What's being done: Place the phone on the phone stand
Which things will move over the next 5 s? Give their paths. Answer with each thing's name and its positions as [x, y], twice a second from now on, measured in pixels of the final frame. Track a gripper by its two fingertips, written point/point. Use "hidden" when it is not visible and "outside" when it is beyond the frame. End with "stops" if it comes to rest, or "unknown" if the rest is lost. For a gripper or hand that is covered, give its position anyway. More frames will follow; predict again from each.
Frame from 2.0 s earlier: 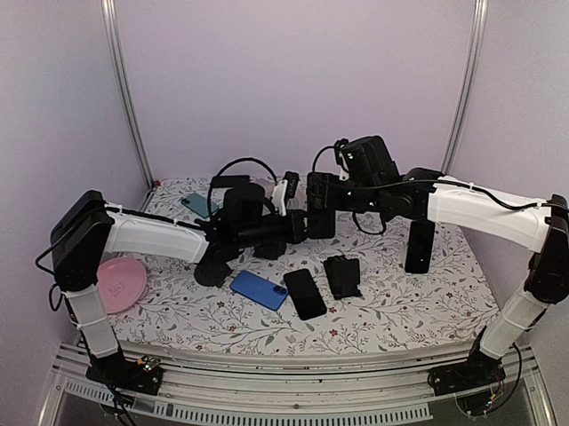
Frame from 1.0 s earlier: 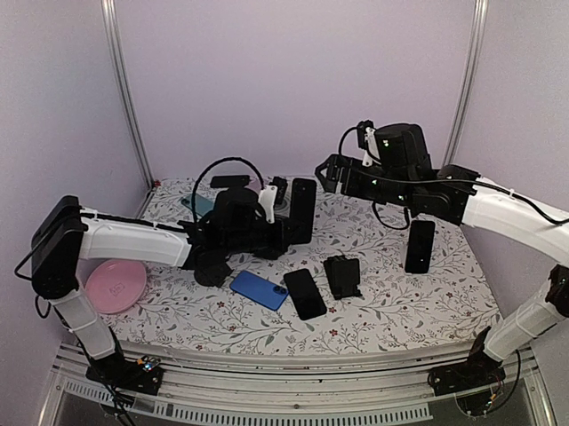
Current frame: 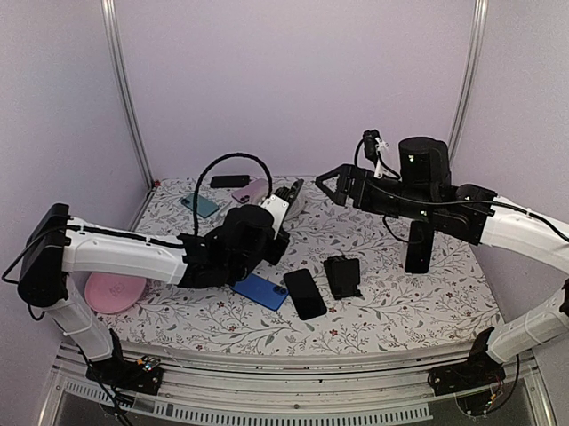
black phone: [287, 209] [290, 204] [291, 215] [296, 215] [300, 212] [302, 210] [303, 209] [309, 209] [323, 200] [334, 202] [332, 207]
robot's left gripper: [278, 222]/[279, 223] [268, 215]/[270, 216] [275, 218]/[276, 219] [282, 219]/[282, 221] [286, 218]/[286, 219] [290, 216]/[290, 217] [290, 215]/[291, 216] [284, 203]/[300, 227] [278, 205]/[303, 230] [288, 207]/[319, 238] [261, 198]/[290, 219]
robot's right gripper: [316, 182]/[345, 191] [306, 185]/[333, 194] [307, 182]/[333, 192] [310, 180]/[335, 191] [318, 202]/[335, 212] [315, 202]/[325, 211] [319, 206]/[321, 208] [324, 207]/[326, 208] [338, 195]/[340, 196] [352, 195]/[354, 196] [350, 200]/[352, 200]

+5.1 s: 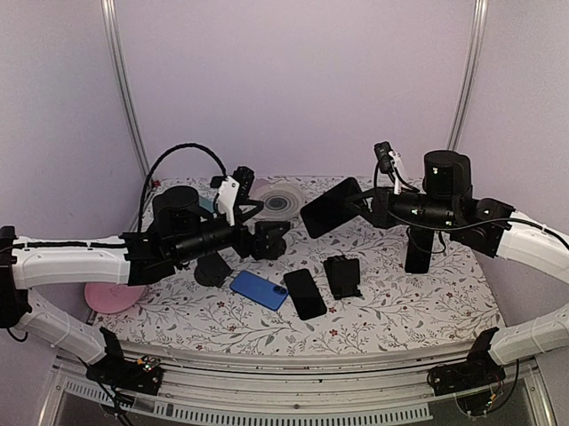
black phone: [332, 208] [324, 223] [317, 238] [314, 253] [315, 261] [313, 256] [312, 251] [302, 234] [294, 221] [296, 220] [299, 220]
robot's left gripper: [263, 205]/[288, 225] [282, 229]/[294, 251] [291, 251]/[295, 269] [297, 266]/[296, 281] [306, 287]/[306, 288] [308, 287]/[308, 289] [305, 275]/[305, 276] [296, 252]/[297, 253] [289, 242]/[290, 243] [291, 242]/[293, 242] [296, 241]/[297, 241]
robot's right gripper: [346, 202]/[349, 202] [341, 216]/[342, 215] [336, 231]/[337, 229] [330, 245]/[331, 242] [331, 254]/[331, 251] [331, 253]/[330, 244] [329, 238]/[339, 215] [338, 206]/[359, 199] [344, 192]/[364, 199] [333, 199]/[354, 208] [311, 206]/[337, 215]

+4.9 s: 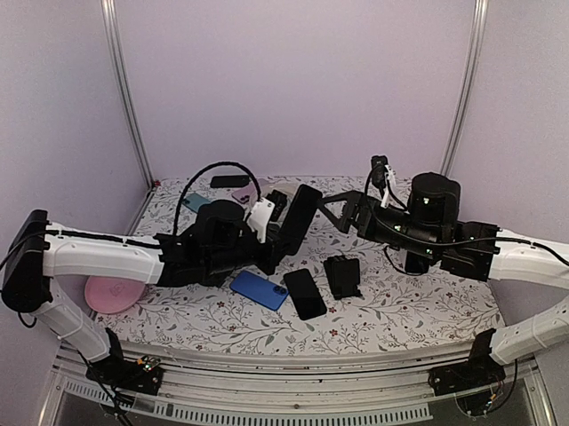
black phone: [299, 220] [302, 222] [306, 225] [307, 226] [310, 263] [326, 302] stops
robot's left gripper: [294, 241]/[296, 242] [301, 245]/[303, 246] [304, 247]/[306, 248] [304, 246]/[306, 247] [304, 244]/[313, 250] [305, 242]/[316, 250] [276, 251]/[290, 258] [269, 244]/[284, 247] [267, 242]/[282, 245] [266, 245]/[281, 247] [267, 264]/[280, 263]
robot's right gripper: [317, 204]/[342, 213] [303, 205]/[331, 216] [303, 204]/[328, 215] [310, 205]/[321, 210] [313, 208]/[319, 211] [319, 206]/[325, 208] [325, 248]/[349, 246] [322, 320]/[353, 306] [316, 329]/[347, 312] [318, 325]/[343, 313] [316, 325]/[340, 313]

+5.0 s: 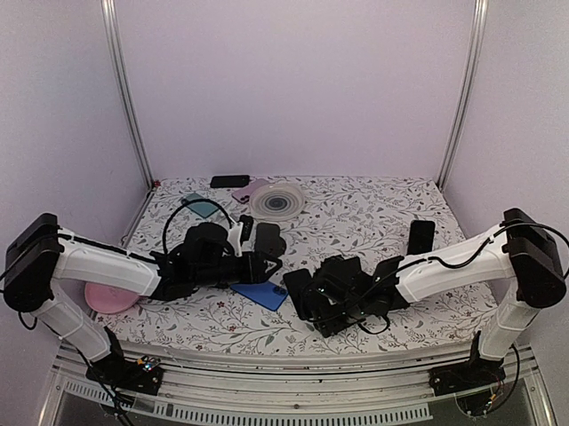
black phone: [330, 305] [322, 300] [313, 294] [306, 288] [301, 281] [296, 261] [291, 241] [291, 237] [291, 238] [296, 240] [298, 235]
robot's left gripper: [267, 264]/[280, 263] [273, 273]/[286, 270] [284, 279]/[295, 275] [296, 276]/[298, 274] [294, 272]/[295, 271] [280, 246]/[281, 246] [273, 222]/[273, 222] [272, 217]/[272, 217] [274, 218]/[273, 218] [272, 224]/[280, 219] [273, 229]/[288, 222]
robot's right gripper: [316, 325]/[340, 313] [309, 320]/[334, 309] [303, 315]/[327, 305] [299, 311]/[323, 302] [289, 306]/[322, 293] [291, 287]/[317, 274] [309, 274]/[318, 261] [307, 267]/[309, 261] [305, 265]/[305, 265] [311, 263]/[312, 262] [315, 250]/[317, 249]

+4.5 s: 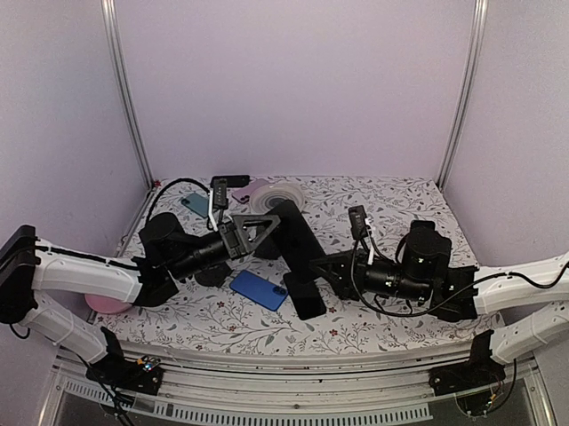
black phone: [296, 241] [298, 235] [298, 229] [293, 229] [291, 232] [286, 238] [281, 244] [288, 249] [300, 249] [307, 249] [308, 249]
robot's left gripper: [272, 224]/[279, 219] [272, 229]/[287, 222] [289, 235]/[308, 227] [292, 234]/[308, 225] [292, 234]/[307, 227] [277, 235]/[292, 231] [279, 235]/[291, 236] [295, 246]/[301, 254] [307, 251]/[311, 260] [316, 253]/[319, 263] [317, 253]/[319, 264]
robot's right gripper: [310, 264]/[311, 263] [315, 250]/[318, 249] [310, 248]/[313, 247] [301, 253]/[304, 252] [286, 255]/[310, 243] [278, 267]/[313, 243] [312, 260]/[328, 239] [319, 245]/[326, 233] [307, 247]/[311, 237] [298, 246]/[301, 236] [298, 244]/[301, 237]

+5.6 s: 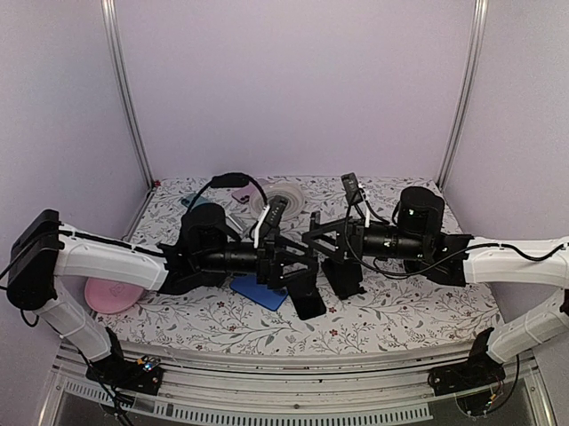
black phone: [314, 249] [337, 250] [346, 254] [349, 259] [347, 265] [346, 265] [346, 264] [347, 262] [347, 255] [347, 251] [347, 248]
black folding phone stand: [343, 276] [343, 276] [343, 276] [343, 276] [343, 276] [343, 276] [343, 275] [342, 271] [343, 263] [344, 258] [346, 254]
robot's left gripper: [312, 255]/[318, 269] [294, 246]/[305, 260] [274, 235]/[292, 247] [271, 236]/[290, 248] [271, 238]/[289, 250] stops
robot's right gripper: [304, 238]/[312, 233] [322, 238]/[342, 232] [330, 245]/[356, 237] [334, 252]/[360, 244] [331, 258]/[357, 250] [330, 259]/[356, 252] [328, 257]/[355, 250] [325, 251]/[352, 245] [327, 240]/[354, 238] [333, 232]/[358, 231] [339, 231]/[365, 229]

